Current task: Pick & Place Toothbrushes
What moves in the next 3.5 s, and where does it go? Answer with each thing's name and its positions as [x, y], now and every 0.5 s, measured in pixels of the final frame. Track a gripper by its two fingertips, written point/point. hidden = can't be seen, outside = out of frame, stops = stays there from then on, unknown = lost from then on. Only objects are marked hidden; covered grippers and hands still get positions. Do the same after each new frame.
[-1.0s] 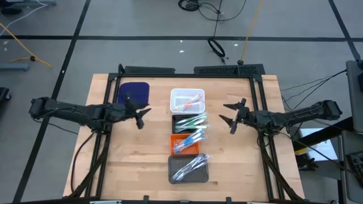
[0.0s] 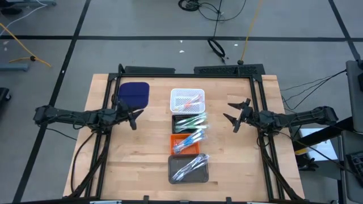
robot's right gripper: [223, 115]/[228, 106] [223, 114]/[228, 106] [228, 110]/[232, 102] [232, 107]/[235, 99] stops

